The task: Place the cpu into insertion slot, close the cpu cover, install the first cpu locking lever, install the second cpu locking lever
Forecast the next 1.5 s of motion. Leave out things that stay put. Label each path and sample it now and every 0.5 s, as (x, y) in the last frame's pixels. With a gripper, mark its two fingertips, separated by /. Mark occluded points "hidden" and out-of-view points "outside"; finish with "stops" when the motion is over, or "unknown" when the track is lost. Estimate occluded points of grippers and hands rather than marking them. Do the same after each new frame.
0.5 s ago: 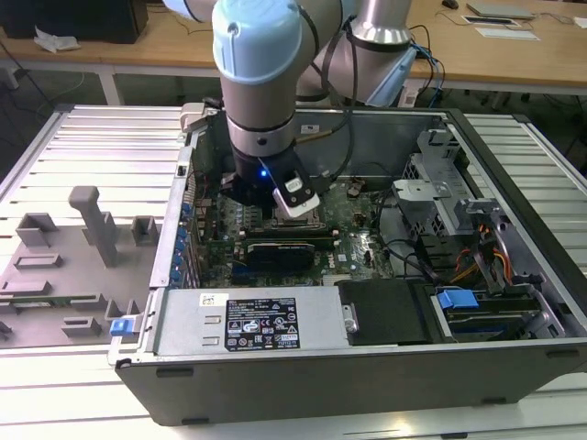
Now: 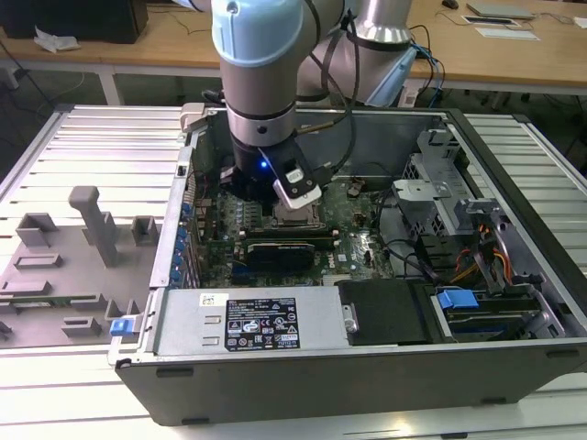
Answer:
gripper: (268, 211)/(268, 211) (275, 211)/(275, 212) (279, 213)/(278, 213) (289, 213)/(288, 213)

